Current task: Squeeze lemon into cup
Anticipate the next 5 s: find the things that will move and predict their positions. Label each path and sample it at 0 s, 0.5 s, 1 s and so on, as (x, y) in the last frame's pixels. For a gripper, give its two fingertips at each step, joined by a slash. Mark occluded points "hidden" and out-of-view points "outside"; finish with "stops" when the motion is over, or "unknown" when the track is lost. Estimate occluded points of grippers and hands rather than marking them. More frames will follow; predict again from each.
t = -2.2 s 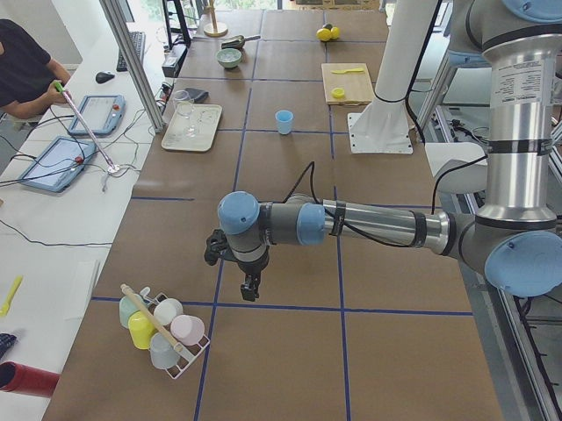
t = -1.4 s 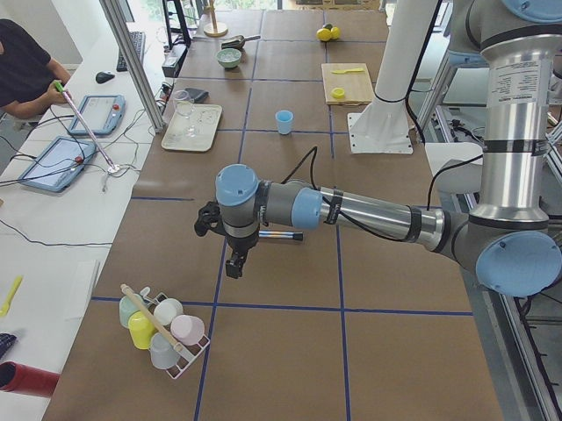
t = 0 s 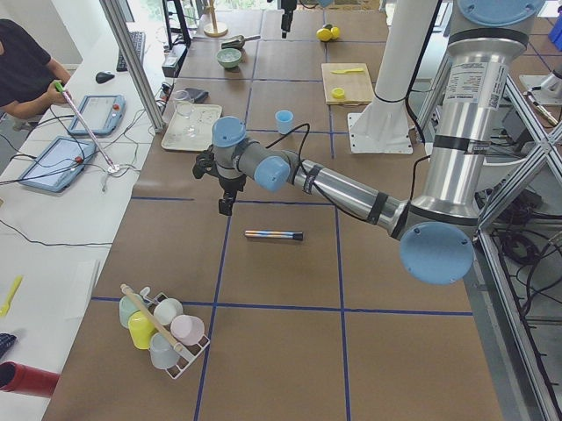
robot's right gripper: (285, 41)/(288, 36) (303, 61)/(306, 56) (326, 81)/(326, 74) (333, 90)/(332, 82) (336, 95)/(335, 87) (337, 97)/(336, 88) (338, 98)/(337, 89) (337, 99)/(336, 90) (337, 99)/(336, 92) (334, 98)/(334, 92) (332, 95)/(332, 91)

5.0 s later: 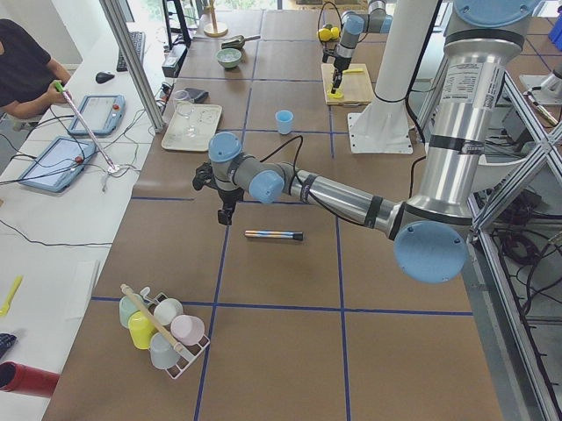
yellow lemon slice: (335, 92) (333, 91) (327, 87) (315, 87) (303, 91) (293, 99) (283, 107) (282, 111) (283, 113) hidden hidden
robot's right gripper: (332, 95)/(332, 91) (331, 92)/(331, 89) (326, 87)/(327, 84) (315, 86)/(316, 84) (299, 91)/(300, 89) (285, 101)/(286, 98) (280, 110)/(281, 107) (280, 114)/(281, 109) (281, 115)/(283, 109) (281, 115)/(284, 104) (275, 105)/(278, 94)

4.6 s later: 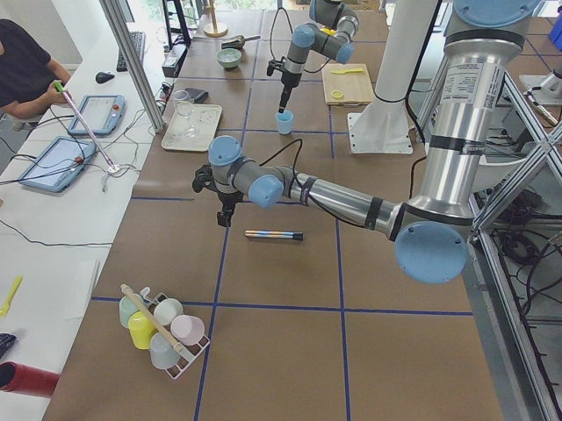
steel muddler with black tip: (274, 235) (274, 235) (274, 235) (274, 235) (274, 235) (274, 235) (269, 227) (256, 208) (243, 189) (237, 160) (231, 129)
robot's left gripper: (228, 225)/(239, 203) (230, 225)/(240, 203) (245, 232)/(251, 211) (259, 236)/(262, 216) (259, 241)/(262, 220) (259, 244)/(262, 224) (261, 242)/(262, 231) (257, 229)/(259, 223) (231, 194)/(234, 188) (207, 146)/(211, 142) (208, 115)/(212, 111)
robot's right gripper: (281, 114)/(284, 104) (272, 99)/(275, 89) (256, 67)/(258, 58) (249, 37)/(248, 29) (249, 26)/(249, 19) (251, 23)/(251, 16) (251, 23)/(251, 16) (251, 22)/(251, 15) (257, 19)/(259, 12) (271, 18)/(272, 11) (277, 11)/(278, 4)

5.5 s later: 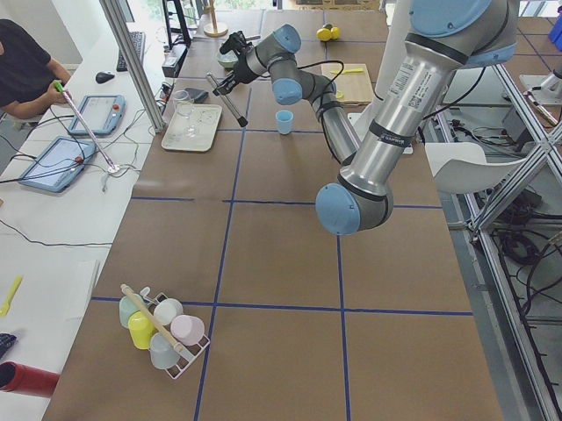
steel muddler with black tip: (227, 100) (236, 85) (253, 81) (268, 80) (278, 81) (281, 85) (281, 91) (281, 96) (281, 99) (281, 103) (281, 104)
robot's left gripper: (214, 94)/(218, 90) (224, 78)/(227, 73) (244, 75)/(246, 69) (265, 72)/(267, 67) (272, 77)/(275, 72) (276, 78)/(278, 74) (275, 86)/(277, 82) (275, 89)/(277, 85) (275, 92)/(277, 88) (274, 96)/(276, 92) (274, 100)/(277, 96)

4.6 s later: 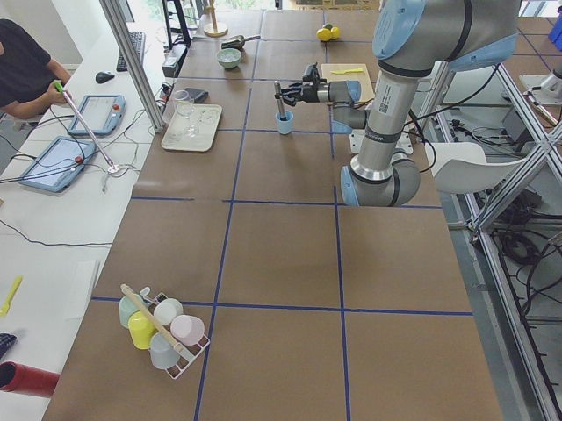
steel muddler with black tip: (281, 104) (281, 104) (281, 103) (278, 95) (275, 86) (271, 76) (272, 87) (273, 99) (273, 115) (274, 134) (273, 160)
robot's left gripper: (274, 97)/(276, 93) (275, 100)/(277, 97) (275, 98)/(277, 94) (276, 82)/(279, 78) (276, 62)/(279, 58) (265, 66)/(270, 63) (265, 79)/(270, 76) (265, 91)/(270, 88) (265, 106)/(269, 103) (262, 129)/(267, 125) (249, 172)/(252, 167)

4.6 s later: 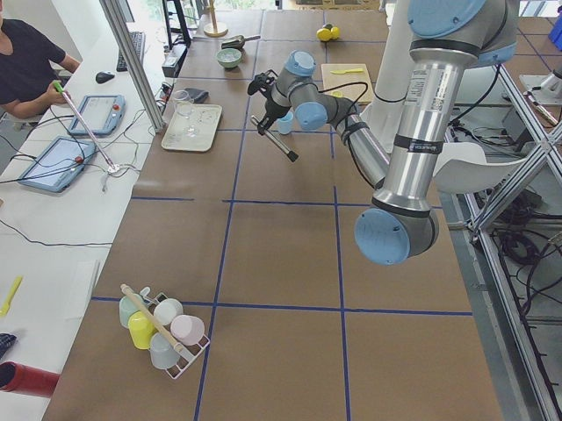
steel muddler with black tip: (274, 139) (273, 167) (271, 195) (270, 223) (273, 228) (276, 230) (278, 234) (278, 236) (278, 236) (278, 237) hidden
robot's left gripper: (259, 136)/(263, 132) (250, 184)/(252, 179) (254, 214)/(255, 209) (255, 229)/(257, 224) (263, 230)/(264, 225) (265, 234)/(266, 229) (265, 238)/(266, 233) (259, 237)/(262, 222) (227, 226)/(235, 209) (202, 244)/(215, 221) (235, 290)/(245, 260)

